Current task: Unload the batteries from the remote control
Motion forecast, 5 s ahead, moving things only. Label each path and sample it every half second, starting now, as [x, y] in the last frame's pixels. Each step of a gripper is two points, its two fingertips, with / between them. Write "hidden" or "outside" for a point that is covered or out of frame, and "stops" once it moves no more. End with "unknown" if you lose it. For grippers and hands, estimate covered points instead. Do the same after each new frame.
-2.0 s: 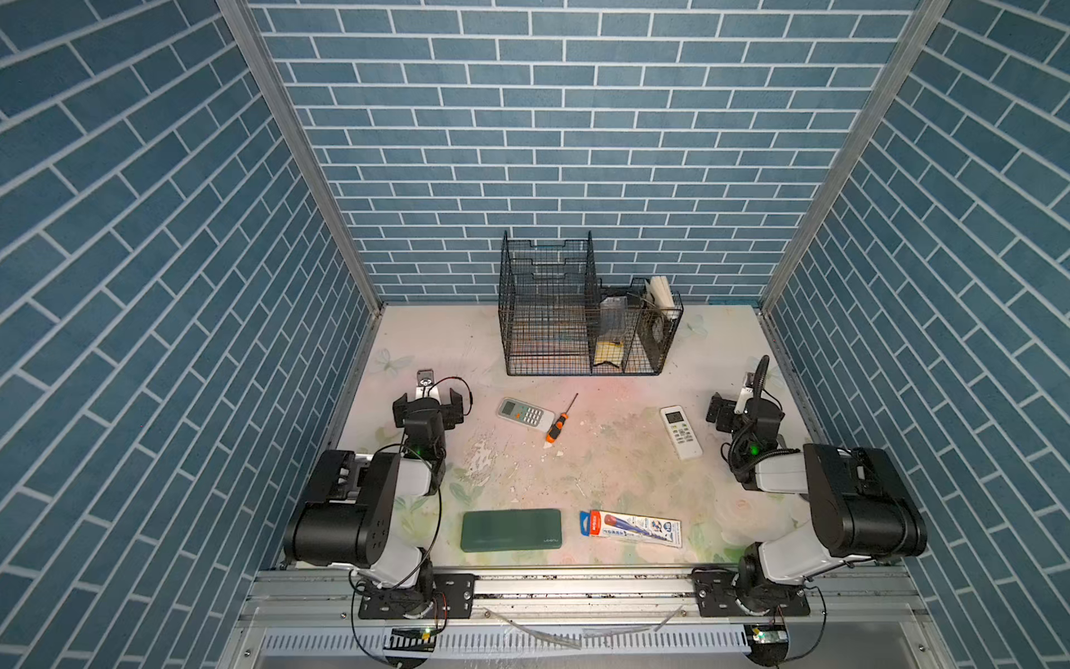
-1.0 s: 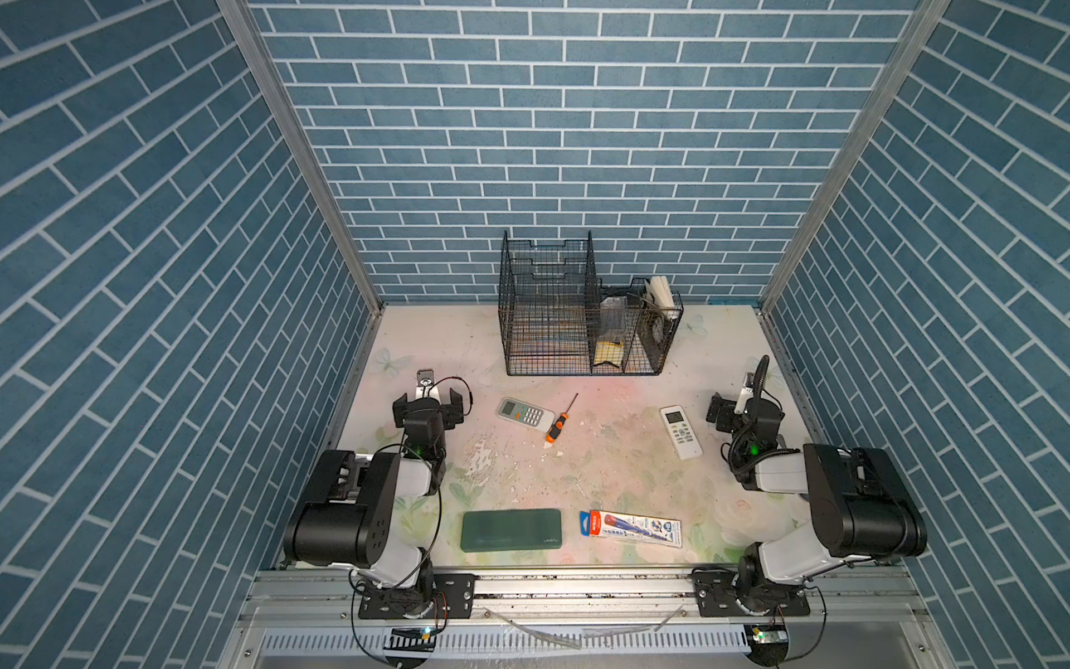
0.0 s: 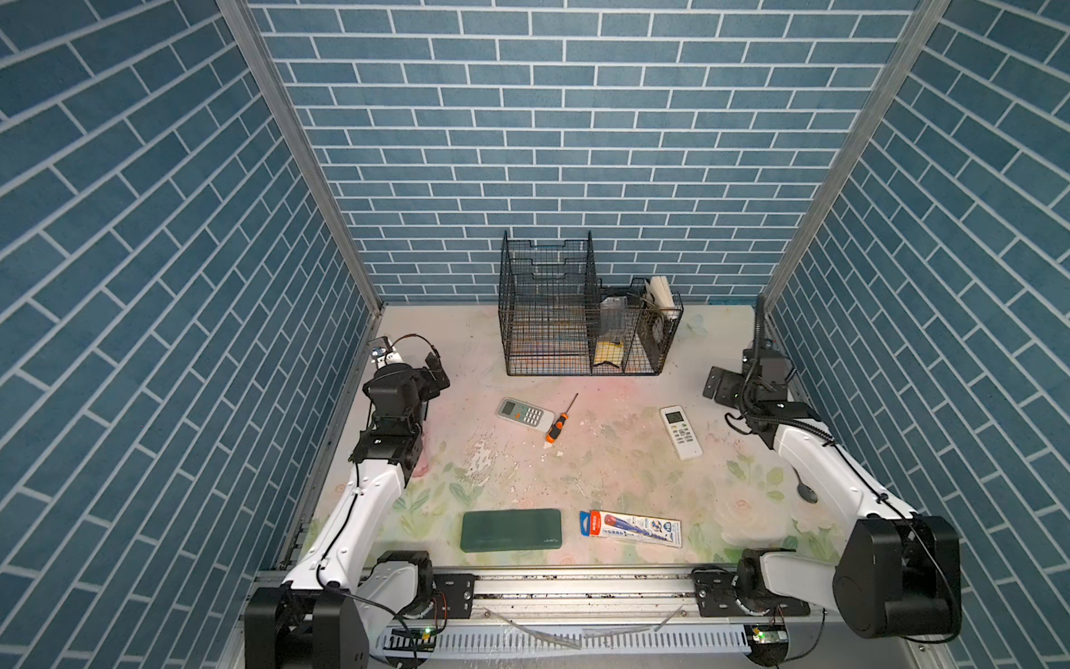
white remote control: [680, 432] [680, 432] [680, 432] [680, 432] [676, 432] [657, 423] [624, 411] [603, 407] [592, 405] stops
robot's left gripper: [389, 372]/[432, 355] [410, 404]/[452, 386] [422, 414]/[464, 397] [429, 414]/[471, 398] [438, 416]/[480, 401] [491, 418]/[525, 408] [554, 403]/[584, 394] [578, 395]/[599, 387] [588, 390]/[599, 385] stops
robot's right gripper: [714, 377]/[756, 390] [682, 431]/[721, 435] [668, 441]/[702, 441] [667, 443]/[695, 442] [667, 447]/[688, 447] [652, 443]/[673, 441] [617, 429]/[637, 425] [594, 424]/[613, 419] [586, 423]/[605, 418] stops

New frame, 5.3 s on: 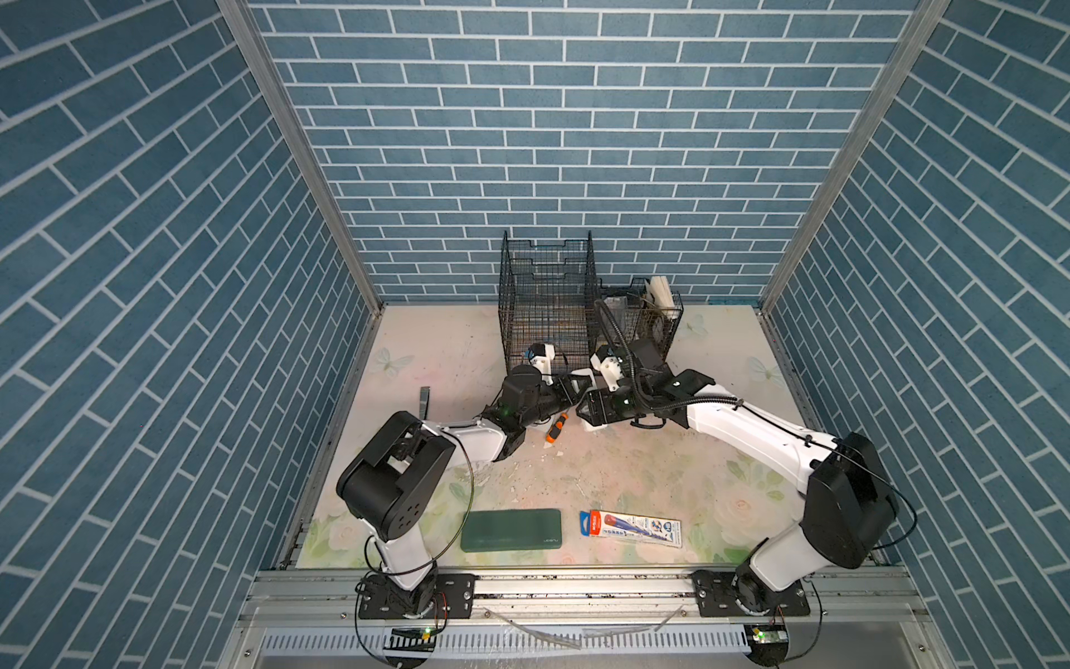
white remote control: [587, 400] [594, 390] [598, 380] [601, 373] [603, 371] [604, 371] [605, 375] [612, 390] [608, 403] [599, 403] [594, 400]
robot's left gripper: [586, 381]/[590, 379] [593, 370]/[596, 368] [597, 360]/[600, 359] [602, 351]/[604, 350] [604, 347]/[606, 347] [605, 347]/[606, 347] [588, 348]/[593, 346] [564, 356]/[575, 350] [552, 367]/[573, 354] [563, 389]/[582, 371] [574, 387]/[586, 372]
robot's right gripper: [577, 412]/[601, 407] [597, 395]/[612, 394] [593, 396]/[601, 395] [594, 389]/[598, 389] [595, 384]/[597, 384] [596, 386]/[597, 385] [597, 393]/[598, 394] [615, 397]/[619, 396] [614, 421]/[618, 418] [607, 418]/[611, 414] [601, 410]/[605, 405]

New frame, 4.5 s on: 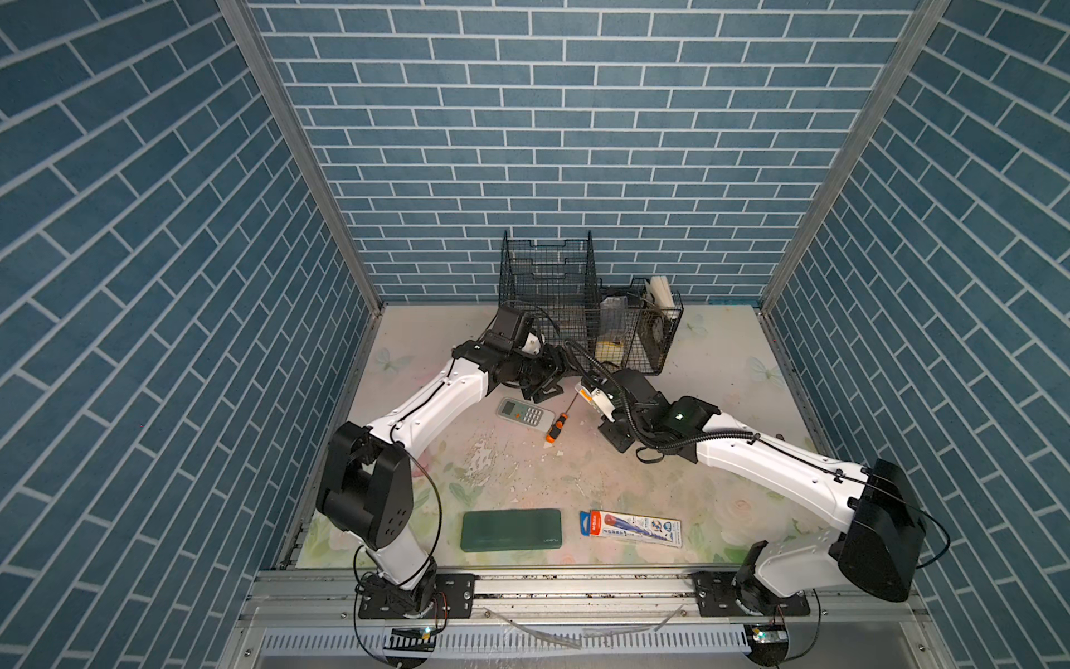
white remote control: [599, 403] [594, 400] [588, 399] [583, 398] [578, 397] [572, 393] [572, 392] [573, 388] [575, 384] [580, 376] [579, 366]
white battery cover: hidden hidden hidden hidden hidden hidden hidden hidden [592, 391] [599, 382] [600, 368]
robot's left gripper: [564, 388]/[582, 370] [575, 387]/[586, 372] [578, 384]/[586, 373] [577, 388]/[584, 378] [577, 387]/[583, 379] [576, 382]/[580, 375] [577, 379]/[581, 373] [578, 374]/[581, 368] [570, 370]/[572, 364] [566, 359]/[568, 354] [562, 350]/[563, 347]
robot's right gripper: [606, 418]/[610, 414] [601, 410]/[605, 405] [600, 406]/[604, 401] [601, 407]/[604, 402] [601, 406]/[605, 400] [599, 401]/[603, 396] [600, 399]/[603, 394] [592, 395]/[603, 384] [596, 401]/[614, 385] [621, 394]/[642, 388] [617, 374]/[634, 378]

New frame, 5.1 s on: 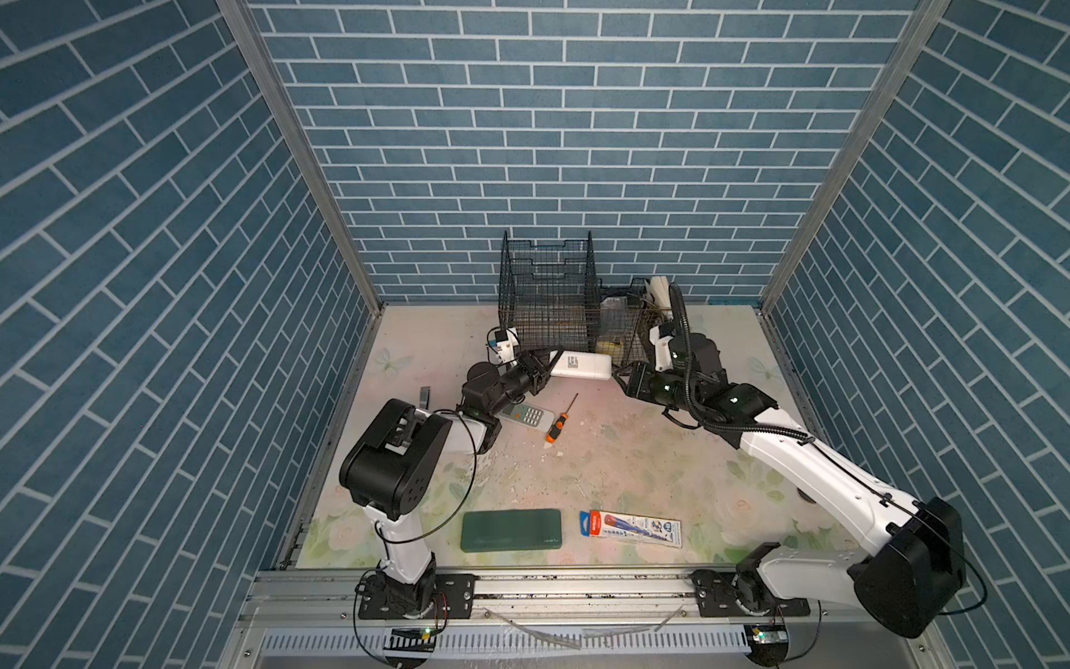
robot's right gripper: [616, 373]/[633, 378] [606, 370]/[622, 376] stops

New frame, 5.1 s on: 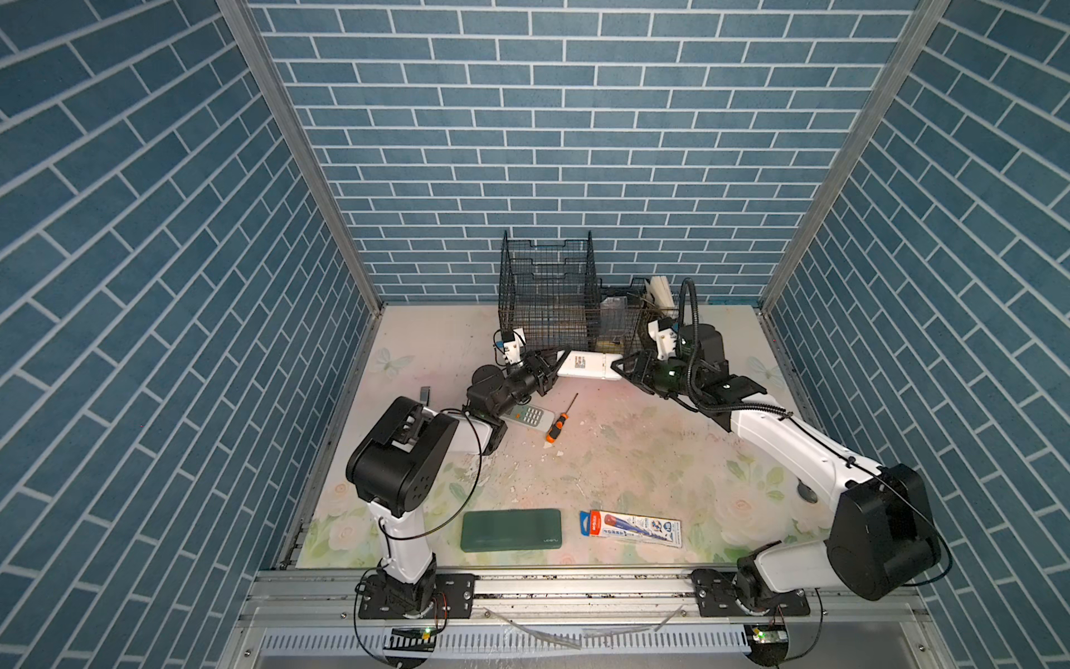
white remote control: [588, 365] [588, 368] [589, 368] [590, 370] [590, 371] [590, 370] [590, 372] [585, 386] [585, 388] [584, 395] [580, 404]
white battery cover: [610, 366] [612, 370] [612, 370] [612, 372] [612, 372] [615, 369] [633, 358] [674, 365] hidden hidden hidden
robot's left gripper: [570, 351]/[570, 348] [570, 354]/[570, 350] [571, 355]/[571, 351] [572, 356]/[572, 352] [574, 357]/[574, 353] [574, 355]/[574, 352] [573, 359]/[573, 355] [568, 371]/[569, 368] [570, 372]/[572, 369] [569, 379]/[571, 376] [565, 385]/[568, 382]
robot's right gripper: [613, 364]/[619, 369] [614, 365]/[620, 370] [613, 366]/[618, 370] [611, 368]/[615, 371] [610, 367]/[611, 368] [612, 365]/[613, 366] [627, 359]/[628, 360] [666, 367]/[668, 368] [687, 397]/[689, 398] [696, 418]/[699, 418] [695, 416]/[698, 416]

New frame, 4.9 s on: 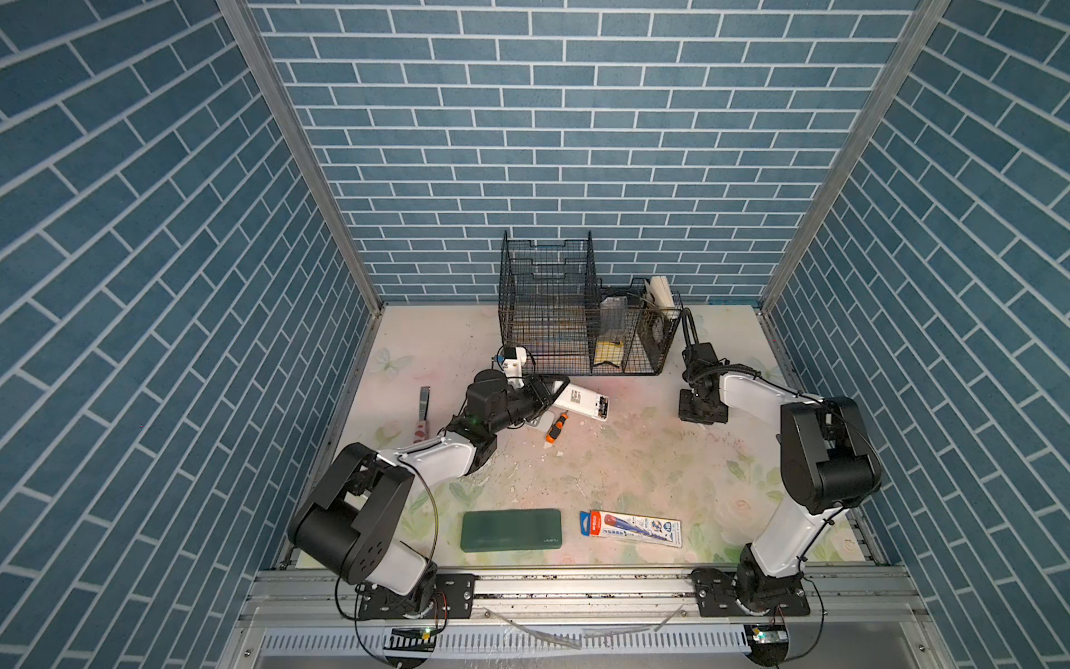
white remote control: [580, 400] [579, 416] [578, 437] [577, 451] [574, 458] [573, 464] stops
robot's left gripper: [566, 383]/[569, 380] [566, 398]/[569, 395] [569, 418]/[573, 415] [569, 434]/[573, 432] [564, 441]/[568, 439] [558, 450]/[564, 446] [554, 460]/[563, 453] [554, 460]/[564, 453] [545, 465]/[557, 457] [536, 470]/[550, 463] [534, 456]/[550, 450]
robot's right gripper: [696, 417]/[698, 418] [683, 417]/[698, 419] [677, 407]/[696, 410] [675, 411]/[693, 415] [670, 411]/[688, 415] [666, 412]/[684, 416] [663, 414]/[681, 417] [660, 414]/[678, 417] [658, 413]/[676, 416] [652, 418]/[669, 420] [639, 446]/[639, 446]

